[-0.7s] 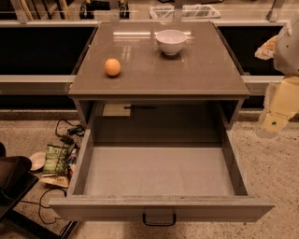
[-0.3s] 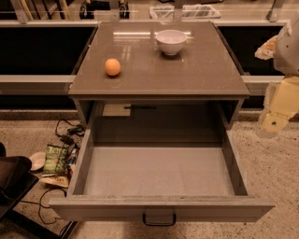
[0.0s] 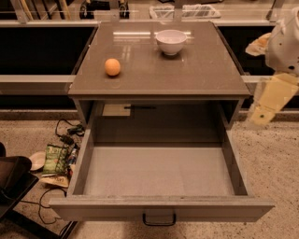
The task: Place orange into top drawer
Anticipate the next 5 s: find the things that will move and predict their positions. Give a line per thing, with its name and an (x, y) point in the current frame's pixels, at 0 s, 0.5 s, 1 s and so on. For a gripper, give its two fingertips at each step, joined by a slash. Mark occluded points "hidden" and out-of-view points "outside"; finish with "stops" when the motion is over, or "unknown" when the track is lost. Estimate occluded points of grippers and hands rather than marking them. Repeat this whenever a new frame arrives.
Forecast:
robot gripper: (252, 126)/(247, 50) (211, 98)/(220, 36) (179, 70)/(205, 20) (162, 68)/(187, 20) (143, 69)/(167, 27) (124, 73)/(146, 38) (104, 76)/(125, 49) (99, 75)/(117, 53) (95, 75)/(109, 56) (97, 72)/(105, 62) (96, 72)/(104, 62)

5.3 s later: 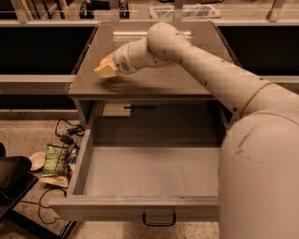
orange: (107, 65) (110, 72) (124, 103) (146, 126) (159, 142) (162, 148) (161, 148) stops
robot gripper: (95, 71)/(104, 60) (98, 79)/(107, 63) (111, 110)/(118, 94) (134, 132)/(140, 117) (149, 147)/(154, 134) (152, 152)/(157, 140) (150, 152)/(156, 141) (147, 158)/(157, 137) (147, 170)/(165, 130) (158, 171)/(174, 127) (180, 171)/(189, 120)

